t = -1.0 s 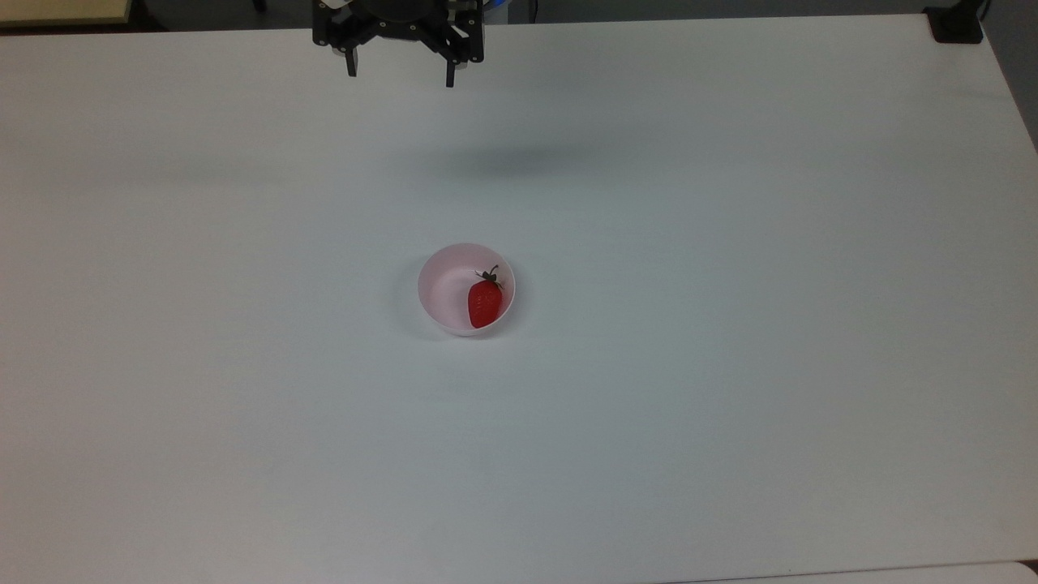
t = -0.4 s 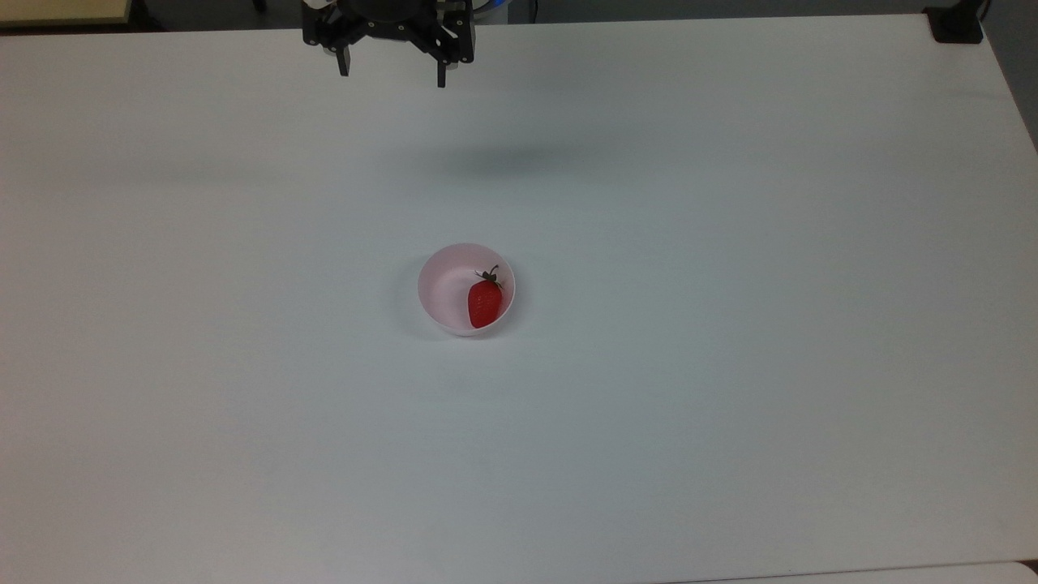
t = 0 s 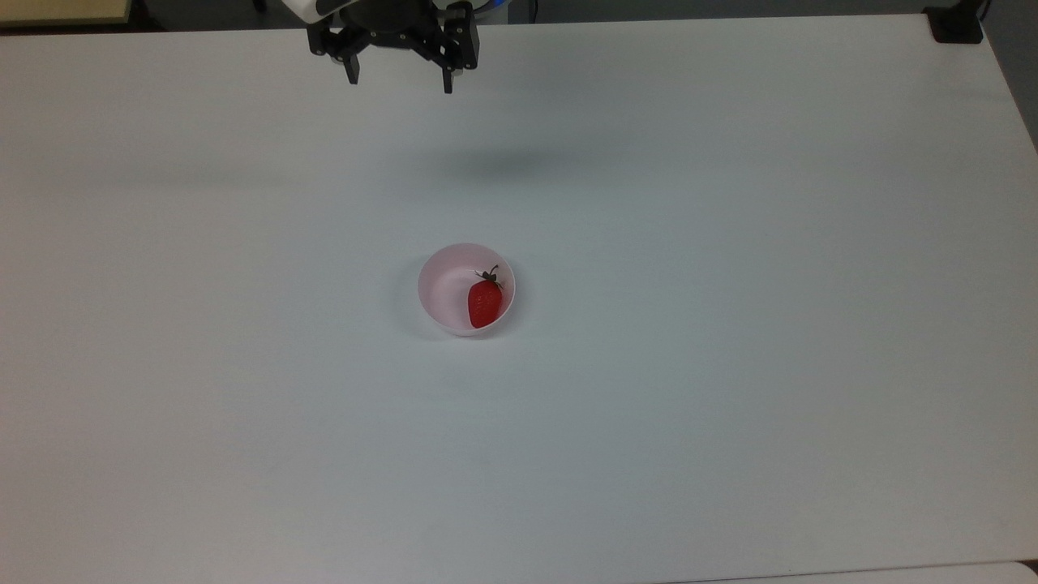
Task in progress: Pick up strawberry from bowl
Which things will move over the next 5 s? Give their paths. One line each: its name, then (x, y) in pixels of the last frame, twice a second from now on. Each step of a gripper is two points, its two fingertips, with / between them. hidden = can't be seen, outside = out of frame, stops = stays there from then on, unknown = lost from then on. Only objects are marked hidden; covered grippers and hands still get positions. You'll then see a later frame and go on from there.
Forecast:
red strawberry: (485, 300) (485, 300) (485, 300) (484, 300) (478, 299) (465, 292) (469, 294) stops
gripper: (359, 78)/(444, 86) (391, 165)/(460, 192) (441, 243)/(487, 277) (458, 273)/(498, 308) (461, 280)/(497, 313) (451, 284)/(479, 309) (450, 273)/(486, 304) (452, 267)/(501, 308) (464, 280)/(493, 304) (463, 282)/(491, 303) (461, 271)/(497, 296)

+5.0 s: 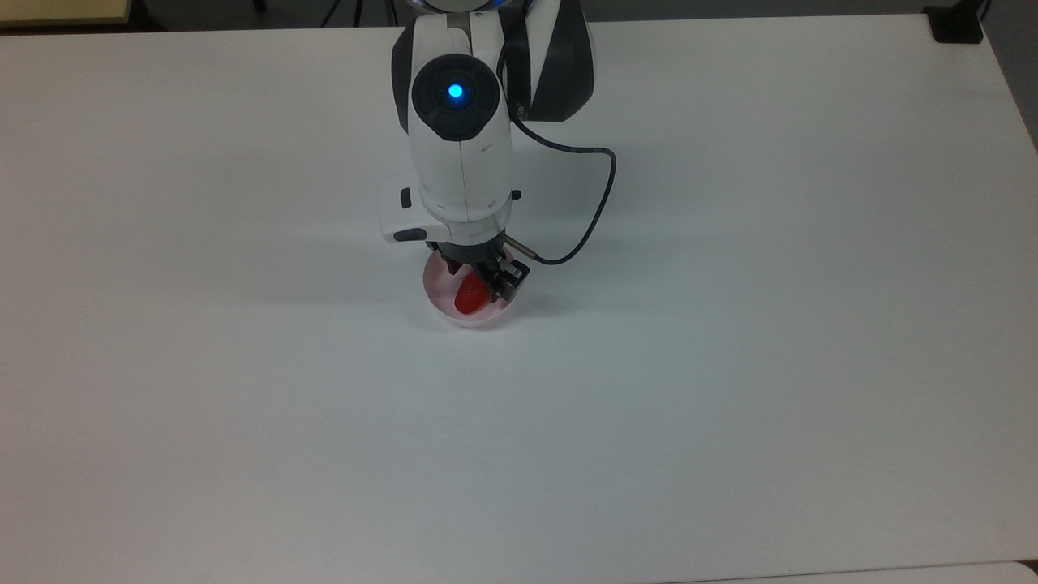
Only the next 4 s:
red strawberry: (475, 289) (480, 290) (479, 289) (480, 289) (481, 290) (478, 289) (473, 284) (438, 260) (310, 247)
gripper: (461, 271)/(496, 295) (471, 269)/(507, 293) (472, 273)/(501, 292) (465, 267)/(507, 293) (462, 270)/(509, 299) (472, 280)/(499, 297) (470, 278)/(497, 294) (439, 249)/(471, 261) (290, 237)/(324, 247)

